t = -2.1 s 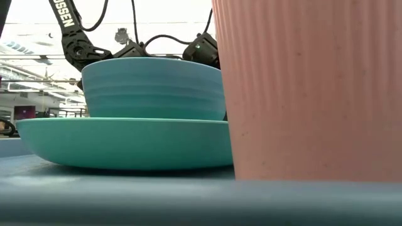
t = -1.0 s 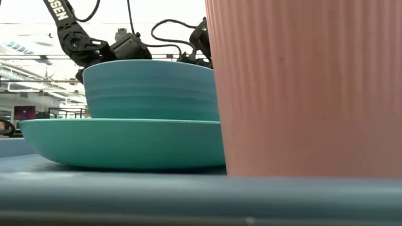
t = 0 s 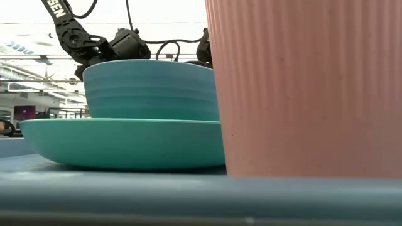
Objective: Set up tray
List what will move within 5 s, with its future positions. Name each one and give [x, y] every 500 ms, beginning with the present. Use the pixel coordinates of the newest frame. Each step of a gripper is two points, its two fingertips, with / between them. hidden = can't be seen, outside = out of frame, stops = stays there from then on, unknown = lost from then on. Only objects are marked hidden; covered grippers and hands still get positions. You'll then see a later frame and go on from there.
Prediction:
robot's right gripper: [211, 143]/[211, 143] [210, 143]/[210, 143] [207, 141]/[207, 141] [213, 144]/[213, 144] [210, 142]/[210, 142] [204, 120]/[204, 120] [248, 112]/[249, 112] [293, 127]/[304, 122] [323, 142]/[338, 135] [328, 152]/[342, 149] [327, 152]/[331, 152]

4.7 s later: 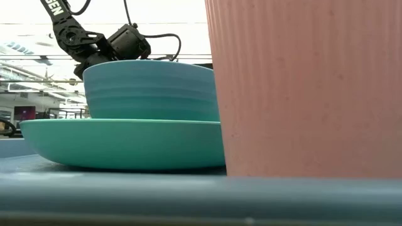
robot's left gripper: [164, 128]/[164, 127] [166, 126]/[165, 125] [168, 124]/[167, 123] [171, 120]/[171, 119] [180, 108]/[180, 106] [190, 89]/[191, 87] [194, 74]/[194, 71] [196, 60]/[196, 57] [193, 50]/[192, 47] [196, 34]/[195, 30] [197, 29]/[197, 26]
robot's right gripper: [328, 153]/[341, 150] [326, 152]/[329, 152] [303, 144]/[306, 144] [264, 124]/[266, 124] [240, 106]/[242, 107] [241, 109]/[242, 110] [233, 96]/[234, 97] [229, 88]/[230, 90] [223, 66]/[223, 68] [222, 52]/[221, 54] [222, 48]/[222, 50]

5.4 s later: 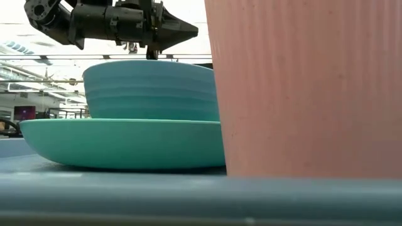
yellow-handled knife: hidden hidden hidden hidden hidden hidden hidden hidden [211, 25] [196, 22] [190, 22]
robot's left gripper: [197, 32]/[197, 30] [195, 32]/[195, 30] [195, 28]/[195, 26] [193, 34]/[194, 33] [192, 35]/[193, 35] [193, 34]/[194, 33] [192, 39]/[193, 38] [191, 45]/[193, 44] [192, 43]/[198, 38] [189, 46]/[198, 45] [184, 48]/[194, 48]
robot's right gripper: [222, 32]/[221, 35] [226, 1]/[225, 4] [218, 17]/[217, 20] [218, 18]/[217, 20] [214, 14]/[214, 16] [214, 14]/[213, 16] [212, 14]/[212, 16] [211, 18]/[211, 20] [211, 15]/[211, 17] [195, 16]/[196, 19] [188, 24]/[189, 26]

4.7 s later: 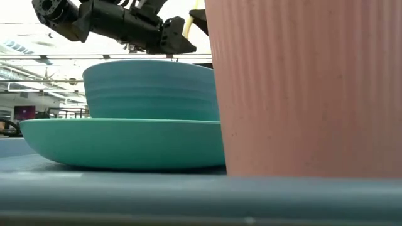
yellow-handled knife: [190, 20] [190, 23] [190, 23] [187, 19] [183, 20] [179, 24] [178, 30] [177, 30] [175, 30] stops
robot's left gripper: [187, 47]/[196, 48] [183, 47]/[192, 48] [184, 47]/[192, 47] [186, 46]/[189, 47] [194, 45]/[196, 45] [189, 54]/[191, 53] [186, 66]/[187, 64] [183, 69]/[183, 66] [179, 70]/[178, 67] [176, 70]/[175, 67] [176, 71]/[175, 68]
robot's right gripper: [190, 17]/[191, 19] [189, 23]/[189, 26] [188, 24]/[189, 26] [187, 25]/[188, 27] [186, 31]/[186, 32] [190, 37]/[190, 37] [203, 25]/[204, 28] [209, 15]/[211, 26] outside/[203, 6] outside/[188, 7] outside/[188, 6]

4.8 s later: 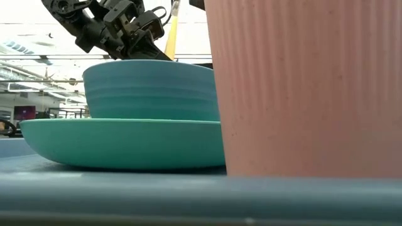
robot's right gripper: outside/[188, 4] outside/[188, 6] outside/[188, 6] outside outside/[184, 3] outside/[179, 10] outside/[180, 3] outside/[181, 1] outside outside outside

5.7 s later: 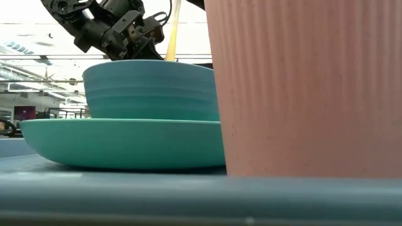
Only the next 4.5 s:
yellow-handled knife: [173, 31] [173, 32] [175, 37] [178, 41] [176, 37] [171, 30] [172, 30] [178, 18] [182, 22] [183, 24]
robot's left gripper: [176, 78]/[175, 74] [176, 80]/[175, 75] [171, 92]/[171, 88] [165, 99]/[166, 98] [152, 81]/[155, 83] [140, 50]/[144, 54] [141, 43]/[145, 47] [145, 35]/[149, 39] [153, 33]/[158, 41] [157, 30]/[164, 45]
robot's right gripper: outside outside [180, 1]/[180, 1] [182, 8]/[182, 8] [184, 11]/[184, 11] outside outside outside [201, 3]/[201, 3] [204, 14]/[204, 14]

